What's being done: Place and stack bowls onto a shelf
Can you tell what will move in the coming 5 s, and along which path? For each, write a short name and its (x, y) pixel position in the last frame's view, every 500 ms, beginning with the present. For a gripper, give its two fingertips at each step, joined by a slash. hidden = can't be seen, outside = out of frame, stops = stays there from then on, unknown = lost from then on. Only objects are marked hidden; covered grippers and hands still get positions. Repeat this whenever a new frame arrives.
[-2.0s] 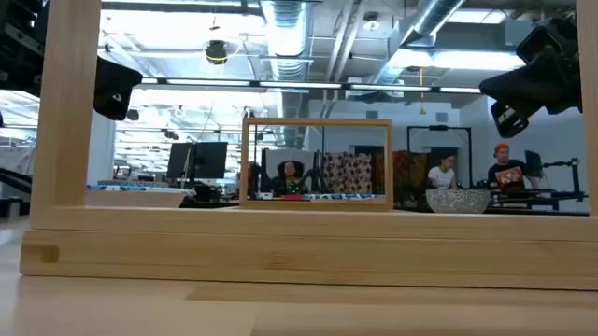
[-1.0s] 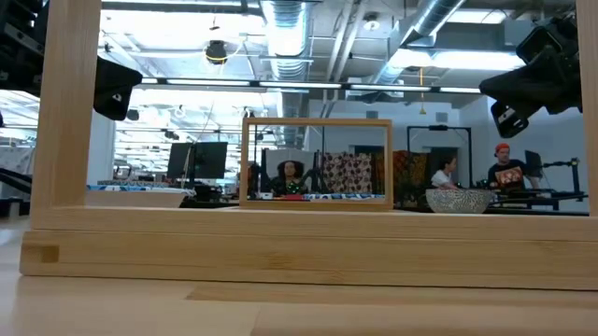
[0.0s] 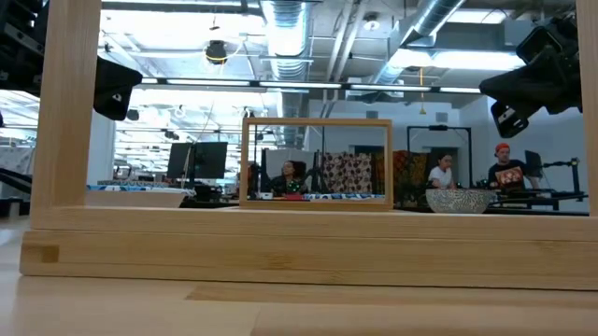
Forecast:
black-and-white patterned bowl: (458, 203) (458, 203) (458, 203) (458, 203) (458, 203) (458, 203) (458, 203) (456, 199) (454, 195) (457, 181) (459, 125)
robot's right gripper: (483, 90)/(480, 93) (483, 90)/(480, 93) (483, 90)/(480, 93) (483, 90)/(480, 93) (484, 9)/(481, 13) (456, 30)/(456, 33) (462, 132)/(469, 136) (477, 182)/(502, 187) (471, 203)/(491, 207) (478, 180)/(480, 181) (503, 138)/(505, 139)

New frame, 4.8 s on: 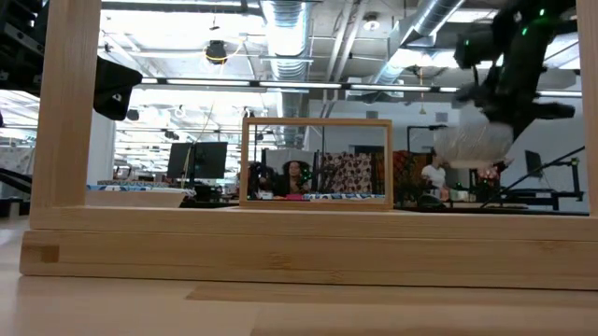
black-and-white patterned bowl: (473, 146) (439, 93) (327, 146) (320, 170) (311, 190) stops
robot's left gripper: (138, 79)/(138, 79) (138, 79)/(138, 79) (138, 79)/(138, 79) (138, 79)/(138, 79) (138, 80)/(138, 80) (138, 80)/(138, 80) (138, 79)/(138, 79) (138, 79)/(138, 79) (138, 79)/(138, 79) (152, 28)/(152, 28) (164, 5)/outside
robot's right gripper: (495, 149)/(497, 150) (451, 126)/(453, 128) (359, 164)/(362, 165) (345, 188)/(348, 189) (341, 190)/(347, 192) (338, 189)/(353, 194) (352, 162)/(378, 169) (468, 123)/(483, 126) (463, 85)/(472, 108) outside/(412, 25) outside/(388, 13)

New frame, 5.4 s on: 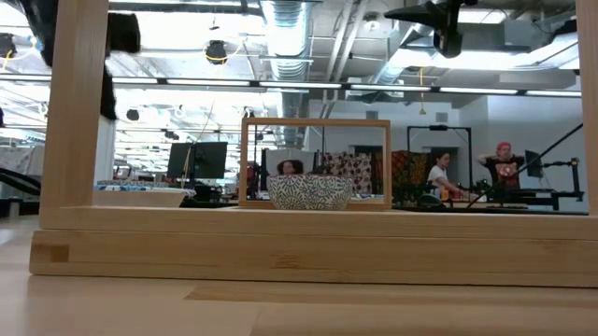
blue-rimmed paper bowl: (131, 199) (133, 188) (135, 177) (167, 136) (244, 50) (294, 107) (310, 147) (322, 164) (319, 177) (309, 191) (306, 197)
robot's left gripper: (115, 120)/(113, 106) (110, 177)/(97, 176) (92, 213)/(82, 219) (135, 87)/(135, 87) (184, 75)/(184, 75) (223, 131)/(223, 131) (227, 185)/(227, 185) (262, 154)/(239, 162) (251, 138)/(212, 144) (214, 117)/(188, 105) (230, 40)/(227, 21)
robot's right gripper: outside/(385, 15) outside/(386, 27) (385, 1)/(388, 33) (385, 3)/(389, 34) (385, 3)/(389, 34) (385, 3)/(389, 34) (385, 4)/(389, 35) (385, 4)/(389, 35) (385, 4)/(389, 35) (387, 10)/(391, 40) (387, 13)/(391, 43)

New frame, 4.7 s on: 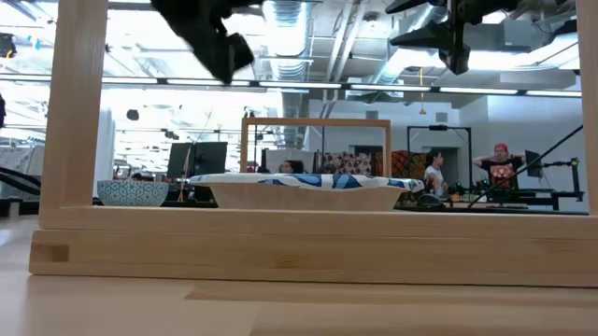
teal patterned bowl: (133, 194) (133, 194) (133, 194) (133, 194) (134, 184) (142, 131) (229, 76) (297, 118) (309, 146) (311, 163) (312, 170)
robot's left gripper: (229, 81)/(215, 62) (209, 46)/(208, 29) (139, 140)/(149, 137) (123, 181)/(128, 182) (121, 192)/(122, 193) (145, 128)/(145, 128) (198, 51)/(198, 51) (283, 129)/(283, 129) (292, 156)/(292, 156) (288, 168)/(286, 168) (293, 171)/(288, 172)
robot's right gripper: (388, 12)/(392, 42) (387, 14)/(391, 44) (387, 14)/(391, 44) (387, 14)/(391, 44) (387, 16)/(391, 45) (387, 16)/(391, 45) (387, 16)/(391, 45) outside outside stops

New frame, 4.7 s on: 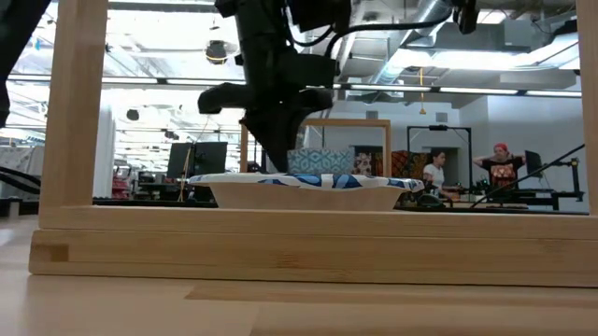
blue-rimmed paper bowl: hidden hidden hidden hidden hidden hidden hidden hidden hidden (398, 117) (413, 37)
robot's left gripper: (286, 172)/(285, 172) (295, 169)/(285, 172) (304, 82)/(295, 73) outside outside stops
robot's right gripper: outside outside outside outside (402, 9)/(410, 34) (399, 129)/(416, 139) (384, 181)/(402, 192) (379, 203)/(397, 213) (385, 186)/(386, 186) (446, 123)/(447, 123) (438, 45)/(438, 46)

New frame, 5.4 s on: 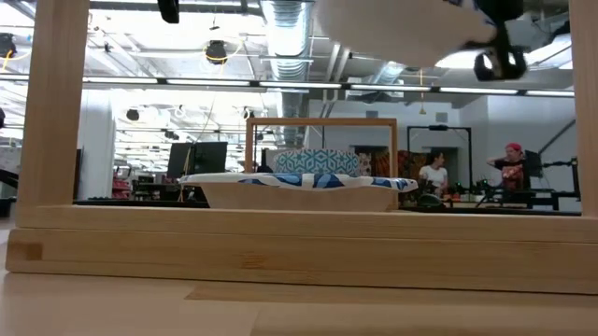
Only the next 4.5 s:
blue-rimmed paper bowl: (404, 19) (340, 67) (302, 111) (295, 147) (295, 178) (295, 185) stops
robot's right gripper: (434, 55)/(434, 55) (399, 112)/(399, 112) (385, 130)/(390, 134) (366, 138)/(373, 144) (352, 128)/(384, 157) (457, 121)/(480, 142) (503, 118)/(524, 145) outside outside outside

